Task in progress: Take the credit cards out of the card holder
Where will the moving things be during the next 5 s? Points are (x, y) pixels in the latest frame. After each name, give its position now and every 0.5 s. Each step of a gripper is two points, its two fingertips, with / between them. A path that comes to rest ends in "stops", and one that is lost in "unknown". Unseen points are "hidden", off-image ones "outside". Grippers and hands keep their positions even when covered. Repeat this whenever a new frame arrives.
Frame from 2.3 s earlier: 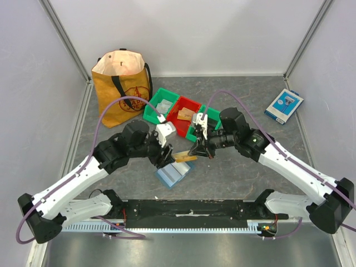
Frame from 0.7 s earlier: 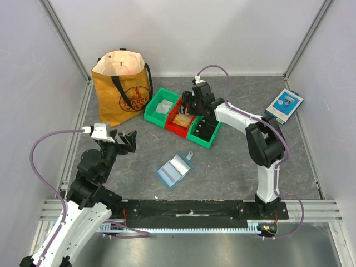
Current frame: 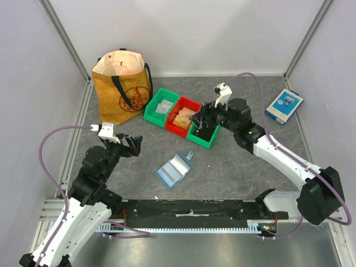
robot's left gripper: (124, 133)/(141, 136) (121, 137)/(138, 138) (123, 139)/(140, 140) (144, 149)/(157, 150) (156, 160)/(165, 158) (167, 165)/(176, 164) (176, 165)/(183, 164) (183, 162)/(190, 161) (177, 151)/(185, 149) (160, 159)/(167, 158) (164, 167)/(172, 165)
robot's right gripper: (190, 118)/(202, 113) (176, 169)/(184, 158) (173, 182)/(179, 171) (174, 176)/(177, 171) (176, 172)/(179, 170) (174, 175)/(177, 173) (174, 176)/(179, 172) (185, 166)/(192, 162) (182, 167)/(188, 163) (175, 165)/(180, 162) (175, 164)/(178, 163)

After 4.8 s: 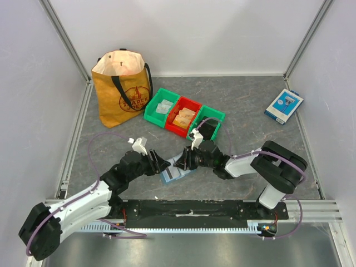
silver credit card with black stripe: (171, 172) (172, 171) (172, 170) (174, 170) (175, 169) (175, 169) (176, 168) (181, 163) (188, 156) (189, 154) hidden
robot's left gripper: (162, 164)/(170, 163) (167, 168)/(172, 168) (167, 171)/(169, 170) (166, 171)/(167, 171) (166, 171)/(168, 171) (170, 168)/(172, 167) (171, 170)/(171, 170) (169, 171)/(169, 171) (165, 163)/(174, 160) (172, 148)/(181, 145) (176, 153)/(184, 150)
robot's right gripper: (174, 164)/(178, 163) (174, 165)/(176, 165) (176, 167)/(177, 166) (178, 167)/(178, 167) (181, 166)/(181, 166) (181, 166)/(181, 166) (179, 167)/(180, 167) (184, 163)/(184, 163) (193, 152)/(193, 152) (190, 154)/(190, 154) (186, 157)/(186, 157)

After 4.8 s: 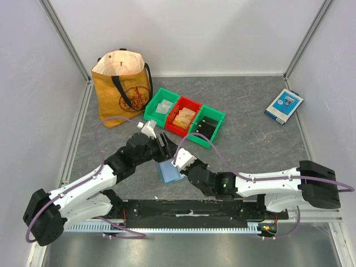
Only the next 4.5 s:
silver credit card with black stripe: hidden hidden (177, 150) (158, 132) (159, 116) (161, 107) (161, 111) stops
robot's left gripper: (175, 152)/(183, 149) (181, 152)/(182, 152) (173, 148)/(173, 148) (153, 130)/(153, 130) (154, 101)/(154, 101) (160, 106)/(160, 106) (151, 109)/(159, 108) (136, 102)/(148, 100) (105, 130)/(121, 130) (101, 142)/(117, 139)
robot's right gripper: (187, 156)/(187, 156) (185, 158)/(185, 158) (183, 153)/(193, 146) (199, 147)/(215, 141) (203, 149)/(220, 143) (204, 149)/(222, 143) (206, 150)/(223, 143) (225, 144)/(244, 141) (246, 138)/(266, 140) (253, 139)/(273, 142)

